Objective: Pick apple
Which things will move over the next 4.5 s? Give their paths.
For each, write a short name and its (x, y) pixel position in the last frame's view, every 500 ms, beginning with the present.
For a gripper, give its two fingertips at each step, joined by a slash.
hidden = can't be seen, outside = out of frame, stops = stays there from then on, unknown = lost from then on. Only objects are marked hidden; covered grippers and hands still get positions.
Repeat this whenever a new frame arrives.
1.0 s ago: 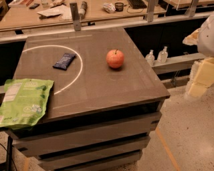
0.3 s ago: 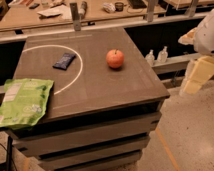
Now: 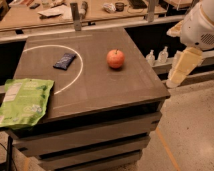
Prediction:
red apple: (115, 59) (115, 59) (115, 59) (115, 59) (115, 59) (114, 60) (112, 61) (112, 60) (116, 55) (120, 48)
robot gripper: (171, 85)/(168, 33) (148, 66)/(149, 21) (124, 53)/(128, 15) (113, 55)/(119, 22) (107, 62)/(115, 32) (107, 65)/(113, 40) (106, 68)/(111, 48) (107, 68)/(111, 52) (111, 64)/(114, 48) (115, 56)/(117, 39)

